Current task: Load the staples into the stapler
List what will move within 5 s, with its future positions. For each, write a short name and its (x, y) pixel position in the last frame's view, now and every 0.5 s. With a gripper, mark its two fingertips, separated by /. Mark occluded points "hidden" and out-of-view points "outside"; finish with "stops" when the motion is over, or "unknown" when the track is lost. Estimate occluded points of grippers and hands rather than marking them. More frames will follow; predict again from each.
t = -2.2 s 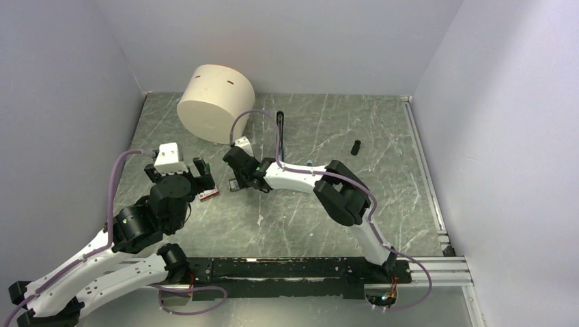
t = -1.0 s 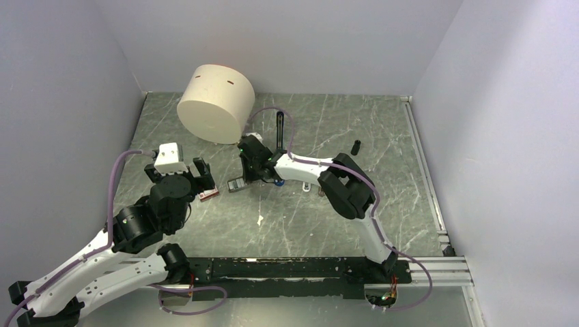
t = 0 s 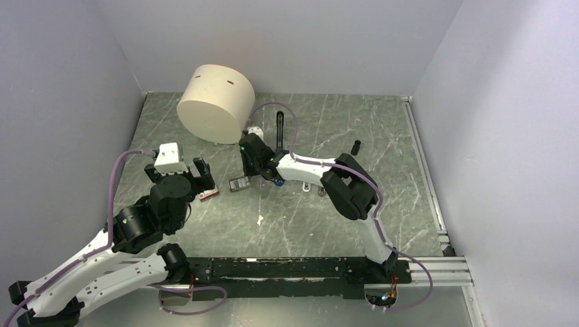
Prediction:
robot's right gripper: (245, 169)/(250, 168) (248, 174)/(252, 173) (252, 184)/(257, 182) (249, 182)/(250, 181) (246, 190)/(249, 187) (245, 190)/(251, 186) (245, 189)/(249, 186) (244, 186)/(248, 183) (251, 185)/(255, 182) (276, 209)/(280, 206) (274, 209)/(281, 204)

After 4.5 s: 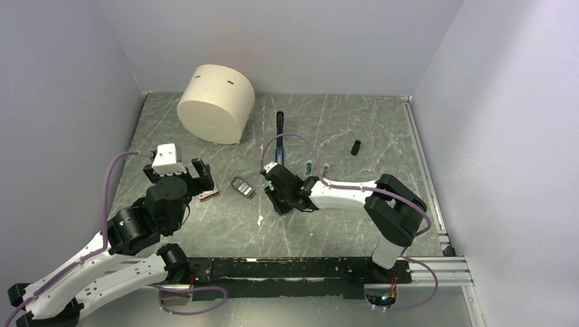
robot's left gripper: (178, 168)/(208, 164) (180, 167)/(210, 164) (180, 167)/(209, 164) (181, 167)/(210, 164) (181, 167)/(210, 164) (182, 167)/(211, 164) (182, 167)/(211, 164) (182, 167)/(211, 164) (183, 167)/(212, 164) (205, 165)/(232, 170) (239, 167)/(261, 178)
robot's right gripper: (276, 209)/(280, 206) (274, 209)/(281, 204) (274, 202)/(285, 199) (281, 207)/(290, 205) (281, 208)/(289, 206) (281, 207)/(291, 205) (286, 211)/(291, 210) (285, 207)/(291, 206) (286, 206)/(289, 206) (296, 186)/(299, 185) (313, 175)/(316, 175)

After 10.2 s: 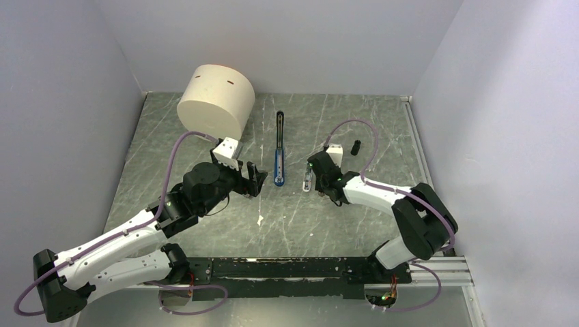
robot's left gripper: (243, 163)/(266, 172) (243, 163)/(266, 172) (218, 159)/(244, 163) (182, 169)/(210, 163) (176, 172)/(204, 163) stops
robot's right gripper: (321, 182)/(326, 183) (317, 176)/(323, 176) (279, 172)/(289, 170) (240, 180)/(249, 176) (235, 184)/(243, 179) (236, 186)/(243, 181) stops

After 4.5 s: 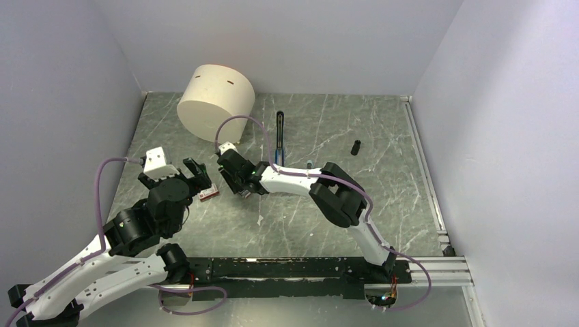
robot's right gripper: (233, 185)/(239, 181) (234, 185)/(239, 181) (234, 182)/(238, 179) (237, 184)/(242, 181) (264, 200)/(269, 197) (276, 217)/(281, 213) (276, 219)/(281, 214) (273, 214)/(284, 206) (274, 209)/(286, 203) (279, 214)/(288, 210) (280, 216)/(289, 212)

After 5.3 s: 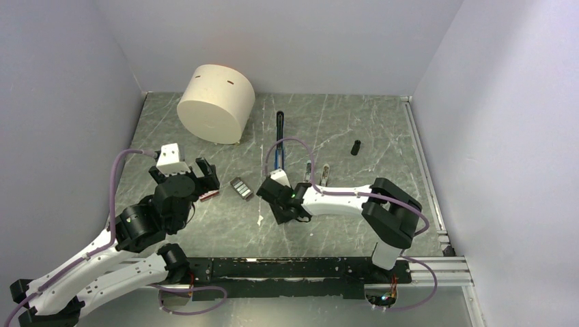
robot's right gripper: (281, 217)/(290, 213) (284, 219)/(289, 217) (282, 219)/(290, 216) (281, 217)/(286, 215) (284, 211)/(288, 210) (278, 171)/(282, 171) (279, 160)/(282, 160) stops

